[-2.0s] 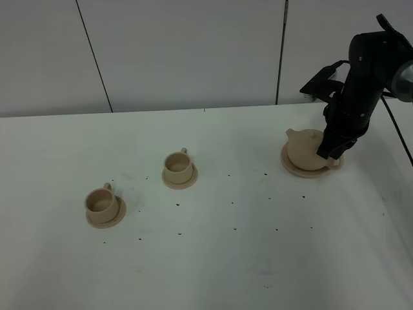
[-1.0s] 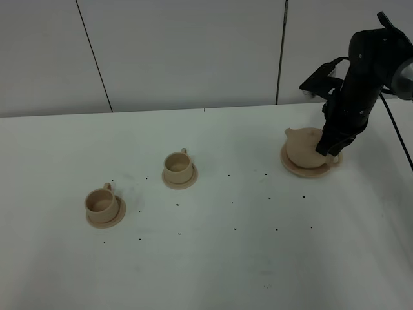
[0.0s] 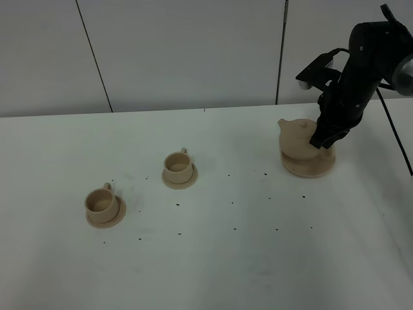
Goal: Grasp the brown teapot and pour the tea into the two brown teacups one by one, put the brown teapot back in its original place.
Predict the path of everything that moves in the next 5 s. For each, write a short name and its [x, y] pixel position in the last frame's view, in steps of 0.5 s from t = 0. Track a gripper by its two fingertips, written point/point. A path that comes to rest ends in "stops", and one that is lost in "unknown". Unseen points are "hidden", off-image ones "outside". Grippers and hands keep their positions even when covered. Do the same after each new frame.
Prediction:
brown teapot: [301, 139] [269, 128] [210, 154] [171, 179] [151, 192] [150, 184] [145, 184] [137, 182] [129, 179] [127, 173] [129, 170]
black robot gripper: [322, 151]/[326, 148] [292, 141]/[296, 137] [236, 166]/[239, 162] [199, 190]/[202, 185] [178, 203]/[181, 198] [176, 197]/[179, 193] [169, 196]/[173, 192] [162, 194]/[166, 189] [155, 191]/[159, 186] [154, 185]/[158, 180] [157, 180]/[160, 176]

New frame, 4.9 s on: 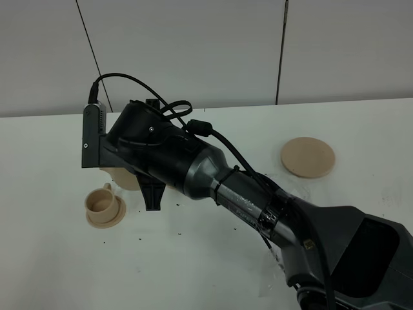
brown teapot: [129, 169] [127, 176] hidden hidden hidden [130, 178] [128, 176] [125, 174] [123, 173] stops
black robot gripper: [157, 180]/[160, 176] [155, 180]/[158, 176] [156, 179]/[159, 174] [155, 175]/[158, 171] [155, 171]/[157, 167] [154, 167]/[157, 163] [150, 164]/[152, 160] [145, 161]/[148, 156] [142, 158]/[144, 153] [139, 156]/[142, 151] [140, 154]/[142, 149]

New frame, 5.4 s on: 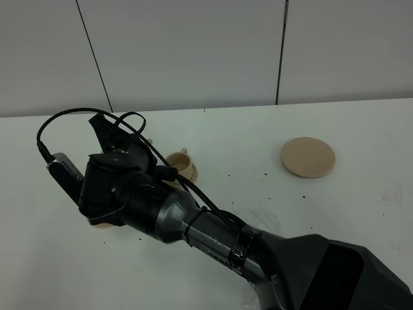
brown teapot: [122, 169] [121, 167] [120, 166] [119, 165] [118, 165] [118, 164] stops
black robot gripper: [140, 152]/[143, 147] [138, 150]/[141, 146] [137, 148]/[139, 144] [135, 147]/[138, 142] [134, 146]/[137, 142] [134, 146]/[136, 141] [133, 145]/[135, 141] stops

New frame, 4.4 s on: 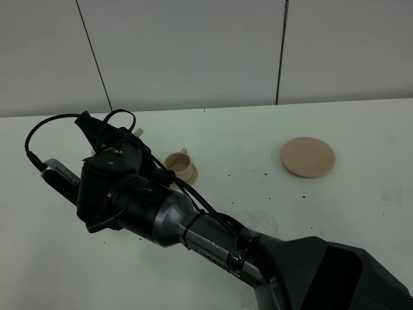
brown teapot: [116, 162] [115, 162] [115, 163] [115, 164] [116, 166] [119, 168] [122, 170] [132, 160] [125, 174] [117, 188] [110, 197]
black robot gripper: [132, 143]/[134, 138] [131, 143]/[133, 139] [130, 144]/[132, 139] [131, 147]/[134, 142] [132, 150]/[134, 145] [136, 153]/[139, 149] [141, 156]/[143, 152] [161, 159]/[164, 155] [153, 177]/[156, 173] [144, 195]/[147, 191] [139, 203]/[142, 199]

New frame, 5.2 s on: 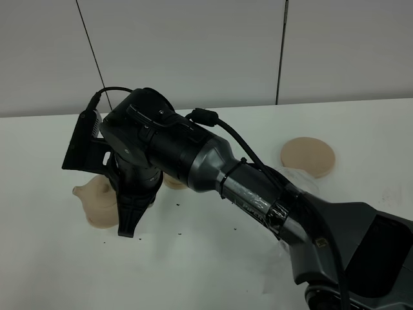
brown teapot: [108, 200] [114, 212] [116, 211] [132, 196] [174, 149] [195, 145] [216, 142] [213, 143] [210, 144] [209, 139] hidden
black robot gripper: [137, 205]/[140, 200] [141, 216]/[145, 212] [142, 216]/[145, 212] [158, 203]/[161, 198] [198, 161]/[201, 156] [219, 155]/[222, 150] [240, 149]/[243, 144] [238, 148]/[240, 143] [235, 144]/[237, 140] [234, 135]/[236, 131] [231, 135]/[233, 130]

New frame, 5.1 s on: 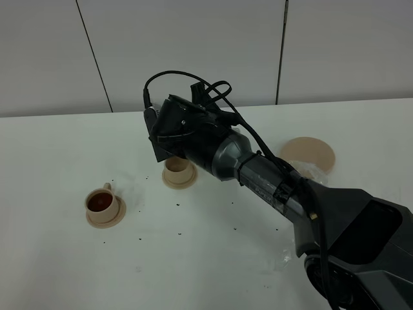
brown teapot: hidden hidden [204, 139] hidden hidden hidden [199, 133] [198, 132] stops
black robot gripper: [230, 136]/[232, 131] [228, 133]/[230, 129] [226, 131]/[229, 127] [224, 129]/[226, 125] [222, 127]/[224, 123] [219, 125]/[222, 121] [216, 122]/[219, 118] [215, 119]/[217, 115] [214, 118]/[216, 114] [211, 116]/[213, 111] [211, 116]/[214, 111]

